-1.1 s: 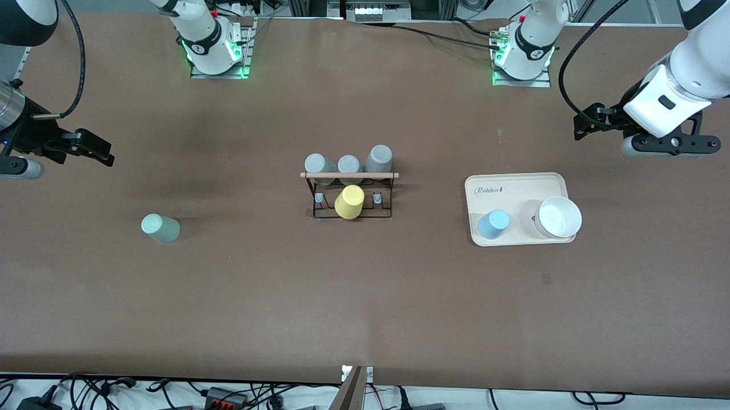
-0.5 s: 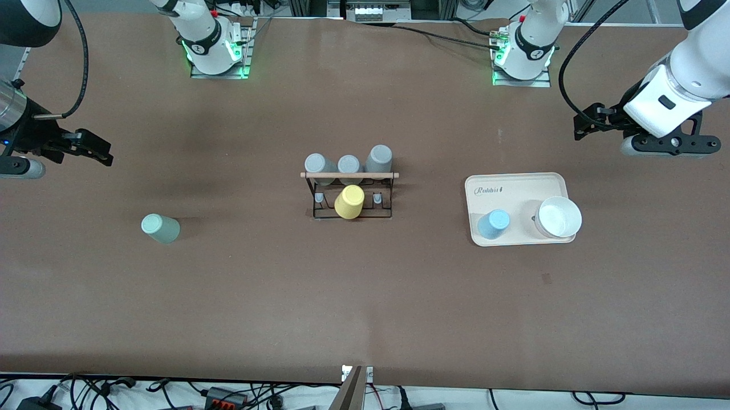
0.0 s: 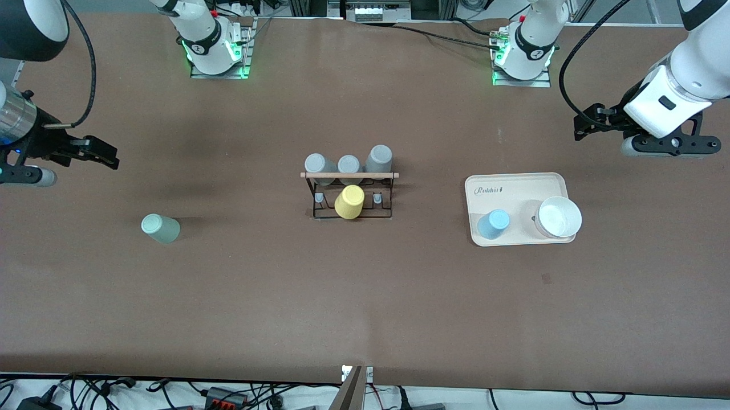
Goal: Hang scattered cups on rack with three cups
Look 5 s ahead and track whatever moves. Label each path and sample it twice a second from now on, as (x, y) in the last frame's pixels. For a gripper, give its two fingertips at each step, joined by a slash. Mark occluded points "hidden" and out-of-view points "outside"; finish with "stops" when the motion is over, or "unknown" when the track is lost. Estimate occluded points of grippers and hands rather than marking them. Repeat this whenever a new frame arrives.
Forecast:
pale green cup: (161, 228) (161, 228) (161, 228) (161, 228) (161, 228) (159, 229) (158, 230) (156, 231) (149, 221) (141, 210) (150, 200)
light blue cup: (493, 224) (493, 224) (493, 224) (493, 224) (493, 224) (487, 225) (482, 225) (476, 225) (436, 215) (394, 205) (380, 203)
robot's left gripper: (577, 137)/(622, 138) (569, 154)/(612, 155) (516, 202)/(552, 209) (494, 219)/(525, 225) (488, 217)/(519, 224) (483, 216)/(513, 223) (484, 218)/(504, 223) (471, 216)/(492, 223) (423, 201)/(447, 203) (386, 197)/(409, 194) (368, 191)/(391, 188)
robot's right gripper: (70, 162)/(114, 165) (96, 183)/(136, 185) (124, 218)/(159, 220) (131, 225)/(163, 226) (142, 223)/(172, 223) (140, 224)/(170, 224) (142, 226)/(168, 225) (140, 229)/(162, 228) (122, 225)/(146, 222) (118, 207)/(143, 204) (123, 194)/(148, 192)

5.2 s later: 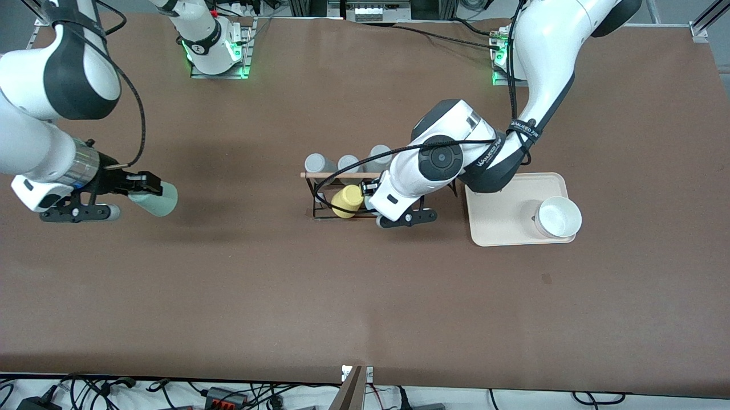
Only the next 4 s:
pale green cup: (155, 197) (201, 192) (253, 190) (305, 199) (319, 206) stops
robot's left gripper: (369, 192)/(392, 189) (367, 193)/(390, 190) (448, 221)/(482, 208) (531, 163)/(575, 153) (546, 147)/(589, 142) (535, 133)/(577, 133) (562, 147)/(605, 147) (564, 142)/(609, 140) (567, 143)/(612, 139)
robot's right gripper: (134, 192)/(160, 192) (185, 185)/(211, 186) (234, 180)/(259, 183) (294, 188)/(318, 192) (301, 196)/(325, 201) (310, 195)/(332, 198) (306, 195)/(333, 200) (261, 220)/(299, 225) (141, 227)/(180, 240)

